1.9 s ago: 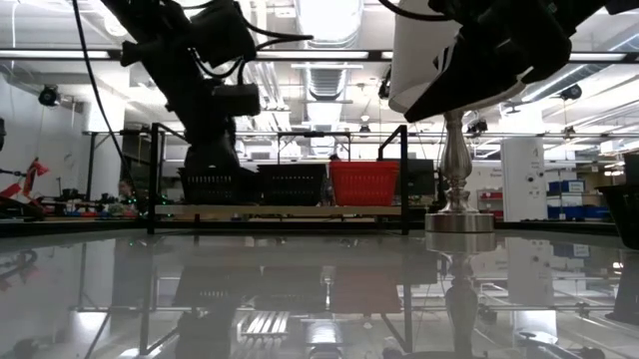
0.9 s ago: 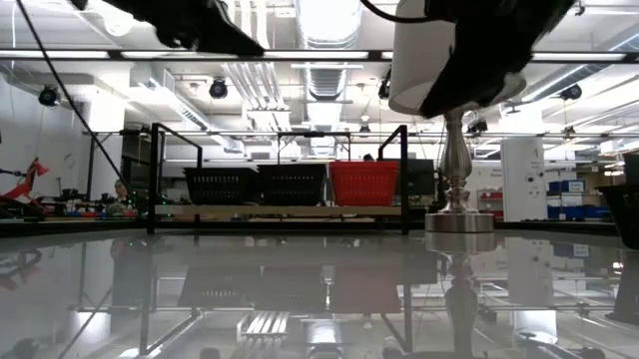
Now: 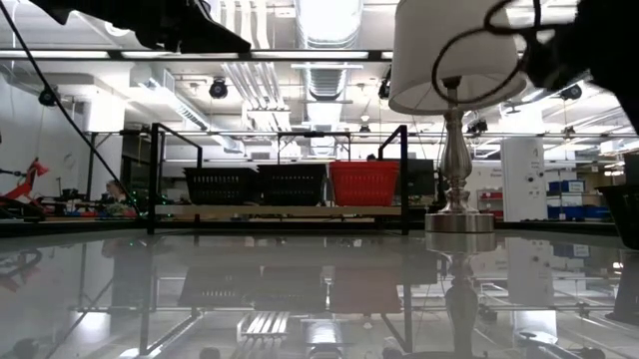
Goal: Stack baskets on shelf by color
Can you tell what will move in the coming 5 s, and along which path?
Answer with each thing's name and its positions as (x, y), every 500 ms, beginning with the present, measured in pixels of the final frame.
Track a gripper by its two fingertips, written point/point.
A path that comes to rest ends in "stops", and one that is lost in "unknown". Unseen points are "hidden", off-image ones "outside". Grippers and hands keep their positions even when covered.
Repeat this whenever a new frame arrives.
black plastic basket: (625, 214) (625, 214) (618, 205) (506, 164) (367, 116) (276, 98) (255, 125) (236, 151) (226, 173) (225, 182) (225, 182)
robot's left gripper: (249, 47)/(249, 47) (249, 48)/(249, 48) (244, 42)/(244, 42) (229, 17)/(229, 17) outside outside outside outside outside outside (224, 78)/(224, 78)
robot's right gripper: outside outside outside (458, 130)/(458, 130) (273, 44)/(273, 44) (246, 92)/(246, 92) (218, 121)/(218, 121) (217, 144)/(217, 144) (214, 143)/(221, 141) (242, 105)/(244, 104) (332, 74)/(332, 74)

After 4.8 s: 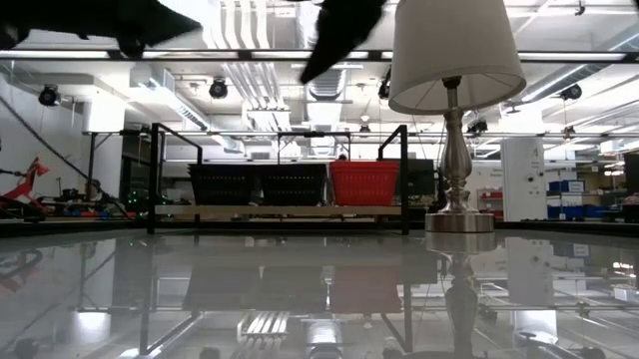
robot's left gripper: (206, 33)/(206, 33) (225, 126)/(225, 126) (216, 167)/(216, 167) (205, 164)/(205, 164) (192, 165)/(192, 165) (220, 124)/(220, 124) (196, 67)/(196, 67) (175, 59)/(175, 59) (177, 67)/(177, 67) (181, 89)/(181, 89) (182, 126)/(182, 126)
robot's right gripper: (295, 83)/(295, 84) (381, 68)/(381, 68) (414, 90)/(414, 90) (414, 90)/(413, 90) (414, 90)/(413, 90) (414, 95)/(414, 95) (450, 95)/(450, 95) (491, 69)/(490, 69) (501, 49)/(501, 49) (499, 54)/(499, 55) (499, 55)/(499, 55)

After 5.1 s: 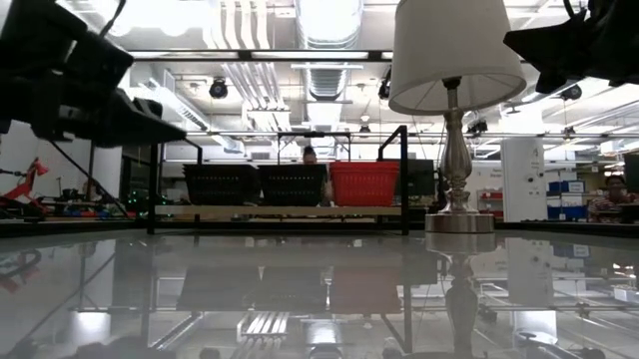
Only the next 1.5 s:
robot's left gripper: (182, 135)/(182, 135) (174, 184)/(174, 184) (158, 228)/(158, 228) (151, 248)/(151, 248)

